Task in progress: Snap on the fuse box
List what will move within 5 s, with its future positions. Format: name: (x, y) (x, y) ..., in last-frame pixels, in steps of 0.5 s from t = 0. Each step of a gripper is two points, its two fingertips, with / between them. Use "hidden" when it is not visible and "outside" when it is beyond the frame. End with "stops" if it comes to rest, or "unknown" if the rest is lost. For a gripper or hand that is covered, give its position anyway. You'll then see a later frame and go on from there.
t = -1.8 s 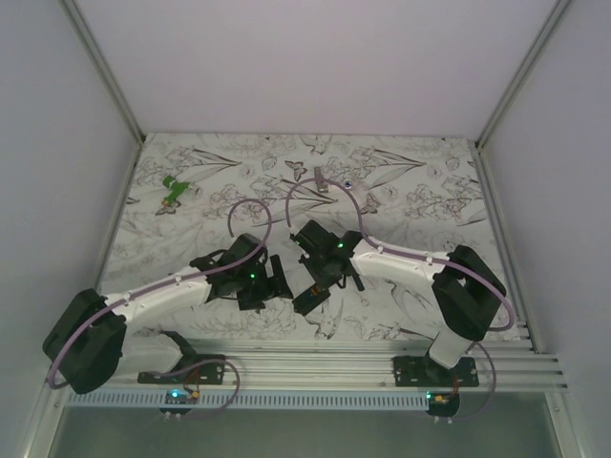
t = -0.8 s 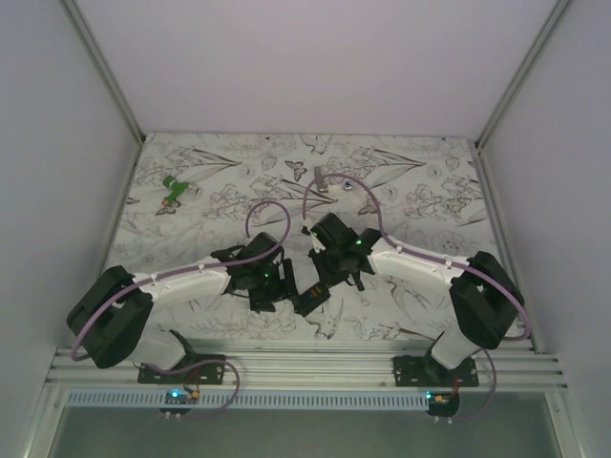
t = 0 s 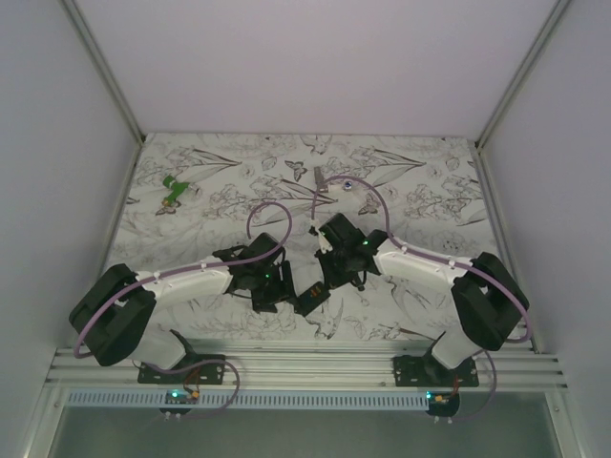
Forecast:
robot's left gripper: (277, 310)/(298, 304) (273, 305)/(299, 299) (274, 305)/(299, 300) (277, 306)/(297, 302) (278, 306)/(296, 302) (276, 308)/(294, 304) (288, 299)/(304, 295) (293, 300)/(303, 298) stops

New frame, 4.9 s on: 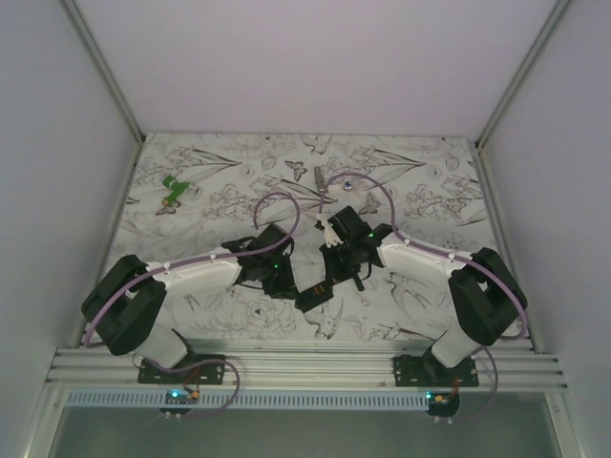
robot's left gripper: (293, 297)/(298, 295) (286, 300)/(291, 298) (280, 300)/(292, 297) (289, 297)/(305, 293) (294, 296)/(309, 291) (297, 296)/(310, 292) (302, 297)/(309, 294) stops

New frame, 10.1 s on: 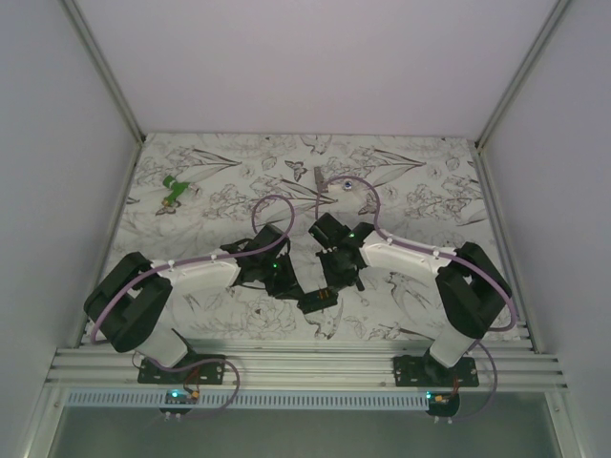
black fuse box: (318, 301) (318, 301) (318, 301) (311, 299) (307, 299) (306, 299) (305, 299) (305, 299) (304, 299) (299, 299) (296, 298)
robot's left gripper: (299, 297)/(302, 295) (299, 297)/(302, 295) (299, 297)/(302, 295) (291, 296)/(295, 294) (287, 295)/(291, 293) (287, 294)/(290, 293) (287, 294)/(290, 293) (286, 295)/(289, 293) (285, 295)/(289, 293) (280, 294)/(283, 293) (278, 294)/(281, 293)
robot's right gripper: (335, 293)/(335, 293) (335, 293)/(335, 293) (334, 294)/(334, 294) (326, 290)/(334, 287) (332, 291)/(342, 289) (320, 287)/(326, 286) (319, 289)/(321, 289) (320, 292)/(320, 292) (321, 292)/(321, 292) (315, 293)/(315, 293) (312, 290)/(312, 290)

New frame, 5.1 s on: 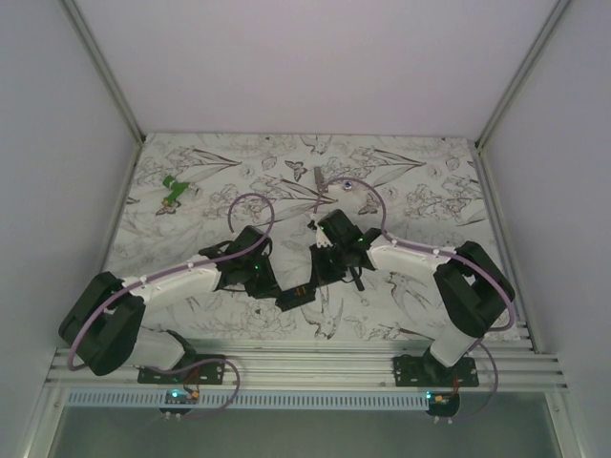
robot's left gripper: (277, 294)/(281, 293) (271, 291)/(283, 287) (282, 274)/(299, 272) (265, 289)/(286, 286) (263, 294)/(278, 291) (268, 296)/(278, 294) (271, 298)/(277, 297) stops
robot's right gripper: (311, 287)/(311, 287) (304, 272)/(308, 271) (309, 288)/(316, 288) (305, 289)/(312, 289) (306, 289)/(312, 289) (307, 289)/(311, 289) (310, 289)/(311, 289) (310, 290)/(310, 290) (312, 291)/(312, 291) (311, 287)/(311, 287) (322, 265)/(332, 263)

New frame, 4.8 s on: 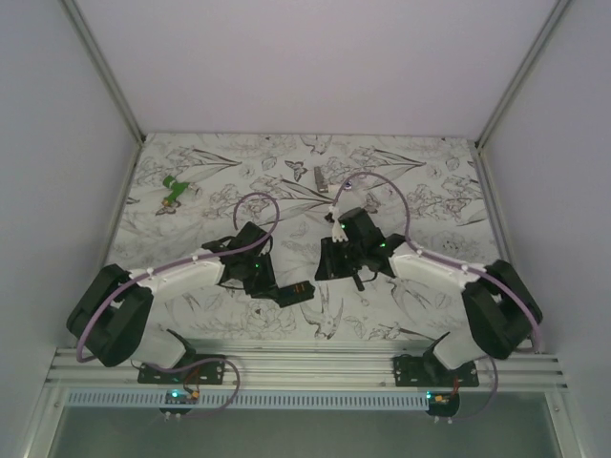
robot's left gripper: (274, 296)/(279, 294) (281, 291)/(288, 289) (274, 288)/(294, 281) (258, 286)/(287, 277) stops
robot's right gripper: (316, 278)/(323, 276) (362, 263)/(379, 264) (380, 253)/(401, 256) (382, 255)/(398, 258) (384, 252)/(395, 255) (386, 251)/(392, 252) (385, 256)/(392, 257) (381, 268)/(394, 269) (380, 266)/(392, 265) stops

